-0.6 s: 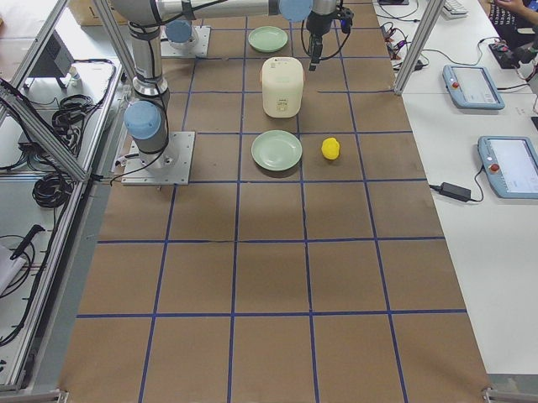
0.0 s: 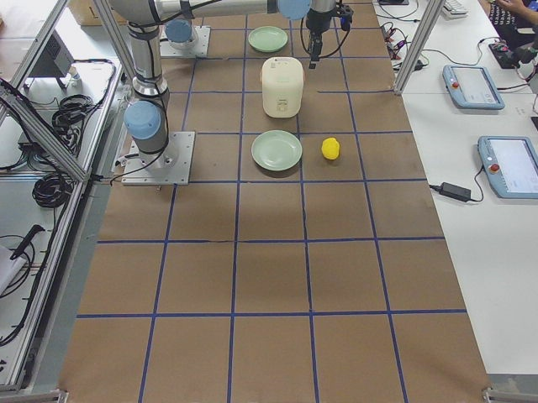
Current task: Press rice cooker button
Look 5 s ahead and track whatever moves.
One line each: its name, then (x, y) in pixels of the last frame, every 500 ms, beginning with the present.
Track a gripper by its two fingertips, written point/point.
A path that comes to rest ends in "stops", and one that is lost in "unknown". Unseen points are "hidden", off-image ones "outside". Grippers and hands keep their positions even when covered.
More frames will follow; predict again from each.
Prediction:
black robot gripper: (310, 68)/(313, 68) (303, 70)/(306, 70) (297, 72)/(299, 72) (290, 74)/(292, 74) (287, 77)/(290, 77) stops

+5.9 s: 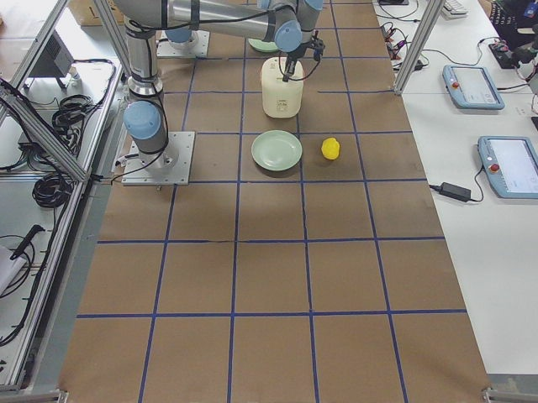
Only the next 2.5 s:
cream rice cooker: (282, 86) (282, 85) (282, 81) (282, 75) stops
black robot gripper: (284, 81)/(287, 81) (288, 68)/(291, 68) (294, 63)/(297, 63) (300, 65)/(303, 65) stops

